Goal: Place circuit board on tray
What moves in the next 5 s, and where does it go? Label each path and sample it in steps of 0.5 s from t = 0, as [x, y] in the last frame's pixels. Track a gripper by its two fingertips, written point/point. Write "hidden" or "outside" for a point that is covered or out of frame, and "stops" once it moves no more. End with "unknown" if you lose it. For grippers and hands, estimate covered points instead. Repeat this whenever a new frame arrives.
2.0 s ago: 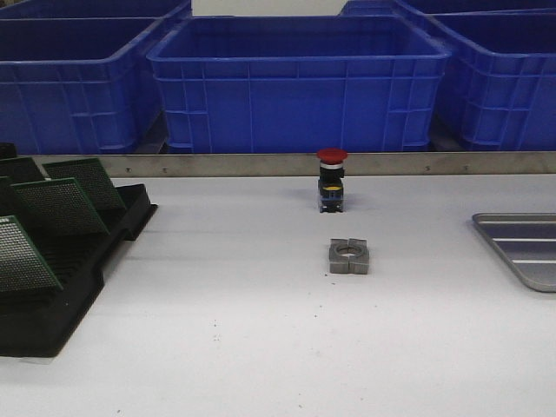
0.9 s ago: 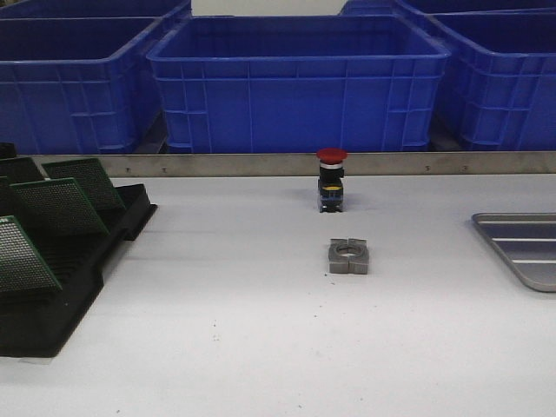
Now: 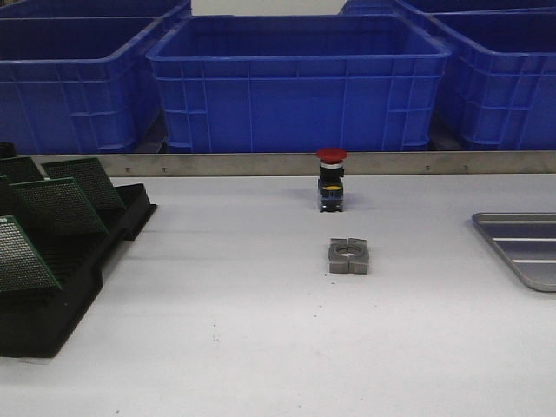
green perforated circuit board: [9, 255] [9, 255] [32, 203] [154, 106] [258, 104] [301, 109] [301, 109] [301, 109] [301, 109] [300, 116] [343, 170]
robot's left gripper: outside [28, 234]/[15, 262] [36, 190]/[35, 190] [174, 29]/[174, 29] [276, 40]/[276, 40] [324, 44]/[324, 44] [323, 44]/[324, 44] [323, 44]/[324, 44] [323, 44]/[324, 44] [324, 44]/[324, 44] [313, 35]/[331, 43]
robot's right gripper: outside outside outside outside outside outside outside outside [428, 116]/[439, 107] [329, 120]/[330, 119] [368, 171]/[368, 171]

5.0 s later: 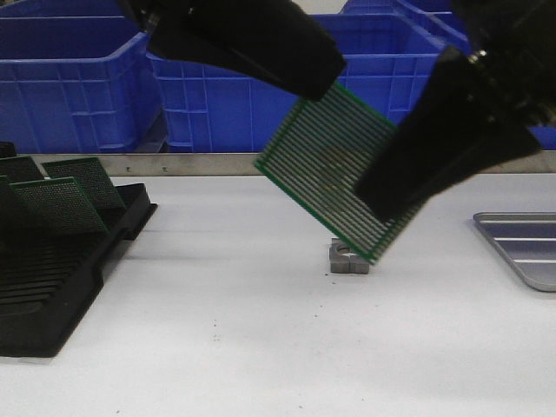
green perforated circuit board: [343, 170] [499, 181] [554, 219] [553, 252] stops
green perforated circuit board: [59, 208] [59, 208] [59, 208] [59, 208] [59, 208] [59, 208] [58, 206] [57, 203] [111, 176] [235, 174] [256, 169]
robot's left gripper: [313, 35]/[331, 43] [310, 32]/[330, 42] [310, 32]/[330, 42] [305, 40]/[322, 55] [156, 125]/[135, 162] [56, 114]/[44, 151] [75, 177]/[69, 210] [76, 190]/[75, 192] [132, 152]/[132, 153] [250, 144]/[250, 144] [273, 136]/[273, 136]
robot's right gripper: [368, 171]/[368, 171] [539, 163]/[539, 163] outside [554, 186]/outside [554, 196]/outside [554, 197]/outside [554, 199]/outside [551, 203]/outside [522, 173]/outside [410, 215]/[427, 200] [291, 153]/[309, 144]

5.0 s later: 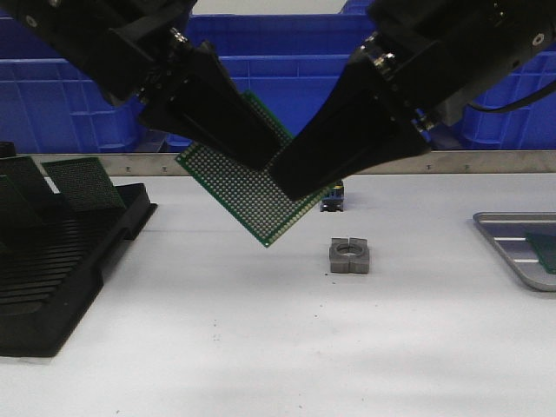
green perforated circuit board: [256, 169] [258, 170] [301, 180] [428, 184] [533, 182] [547, 221] [552, 242] stops
robot's left gripper: [273, 136]/[273, 136] [275, 134]/[275, 135] [272, 124]/[286, 133] [269, 121]/[286, 131] [269, 121]/[287, 130] [270, 120]/[287, 130] [238, 111]/[238, 111] [140, 9]/[140, 9] outside outside outside
robot's right gripper: [291, 153]/[309, 144] [300, 149]/[300, 149] [309, 163]/[310, 163] [458, 156]/[458, 157] outside outside outside outside outside outside outside

